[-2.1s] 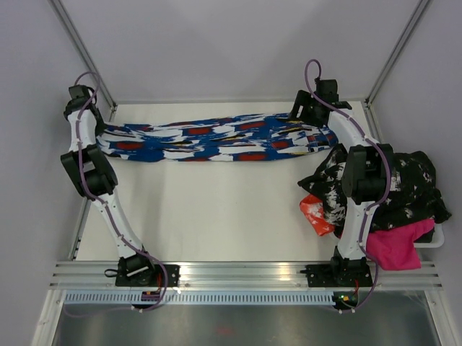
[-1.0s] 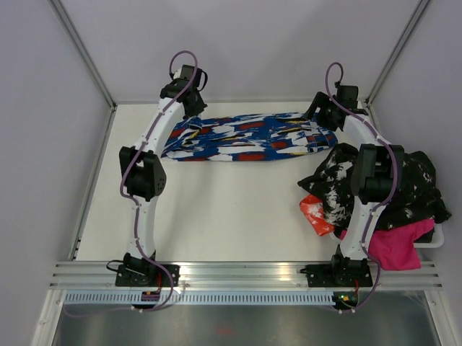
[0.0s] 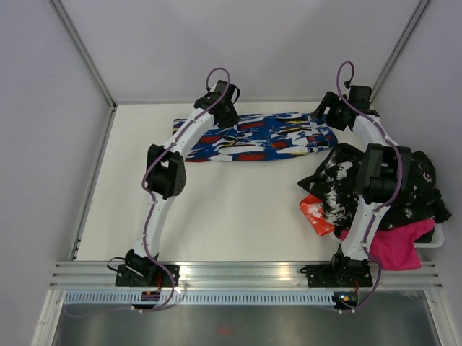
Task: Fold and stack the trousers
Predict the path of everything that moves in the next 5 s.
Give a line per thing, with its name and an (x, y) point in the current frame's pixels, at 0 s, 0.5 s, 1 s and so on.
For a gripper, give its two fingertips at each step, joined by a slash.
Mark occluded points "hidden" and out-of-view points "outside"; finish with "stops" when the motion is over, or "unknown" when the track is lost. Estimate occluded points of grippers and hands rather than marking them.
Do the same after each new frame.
blue patterned trousers: (253, 138) (253, 138) (253, 138) (253, 139) (254, 139) (255, 139) (244, 136) (227, 128) (228, 123) (247, 128) (249, 129)
robot's left gripper: (237, 124)/(237, 124) (230, 129)/(248, 120) (207, 122)/(225, 112) (166, 145)/(182, 135) (170, 147)/(186, 139) (178, 145)/(187, 140) (180, 142)/(180, 142) (162, 105)/(162, 105) (203, 87)/(203, 87) (251, 102)/(251, 102) (269, 113)/(287, 106)
robot's right gripper: (312, 116)/(326, 123) (311, 115)/(326, 123) (289, 113)/(303, 118) (233, 133)/(233, 133) (241, 147)/(241, 147) (247, 134)/(247, 134) (249, 147)/(249, 147) (227, 141)/(227, 141) (316, 93)/(328, 96) (318, 119)/(328, 124) (314, 120)/(324, 125)

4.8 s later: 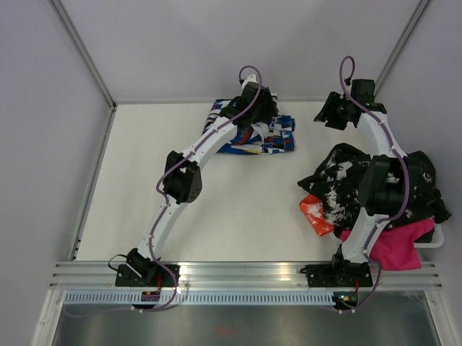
blue patterned trousers: (249, 128) (249, 129) (249, 129) (249, 129) (252, 128) (256, 129) (262, 130) stops
robot's left gripper: (265, 115)/(278, 111) (226, 109)/(245, 100) (185, 125)/(202, 115) (181, 123)/(197, 113) (183, 124)/(199, 115) (188, 127)/(204, 119) (219, 126)/(232, 125) (236, 124)/(236, 124) (243, 141)/(243, 141) (235, 143)/(238, 143) (212, 127)/(227, 122)
robot's right gripper: (315, 120)/(325, 124) (297, 116)/(309, 122) (275, 125)/(287, 131) (269, 132)/(276, 136) (280, 126)/(280, 126) (288, 133)/(288, 133) (295, 125)/(305, 128) (290, 124)/(290, 124) (290, 157)/(290, 157) (291, 117)/(299, 119) (289, 124)/(307, 128)

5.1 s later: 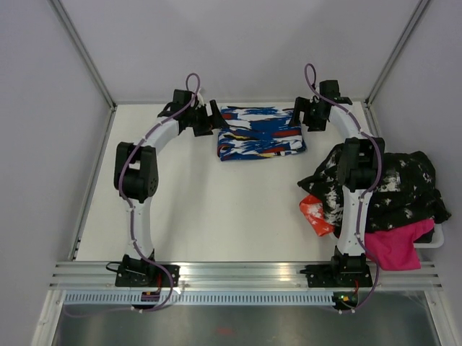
blue patterned trousers: (261, 133) (260, 133) (243, 147) (189, 186) (153, 201) (146, 205) (144, 205) (144, 205) (144, 206) (137, 214) (136, 215)
robot's left gripper: (214, 132)/(228, 126) (225, 139)/(230, 137) (209, 153)/(209, 153) (155, 186)/(155, 186) (108, 205)/(108, 205) (93, 211)/(104, 210) (87, 153)/(108, 144) (168, 168)/(168, 168) (171, 186)/(171, 186) (168, 206)/(168, 206) (139, 171)/(153, 161)
robot's right gripper: (289, 126)/(307, 130) (290, 132)/(298, 134) (274, 148)/(276, 149) (233, 192)/(238, 191) (244, 167)/(261, 162) (255, 161)/(273, 158) (258, 154)/(277, 152) (267, 151)/(286, 150) (267, 153)/(286, 153) (270, 161)/(289, 161) (268, 156)/(287, 156)

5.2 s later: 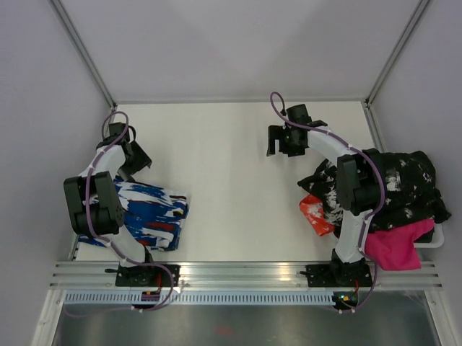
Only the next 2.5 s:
robot's left gripper: (135, 178)/(149, 167) (136, 176)/(151, 175) (130, 188)/(146, 187) (124, 194)/(140, 193) (97, 129)/(122, 125) (104, 112)/(127, 105)
robot's right gripper: (268, 155)/(287, 156) (267, 154)/(287, 155) (267, 156)/(286, 158) (266, 155)/(285, 156) (270, 117)/(291, 118) (302, 80)/(327, 82)

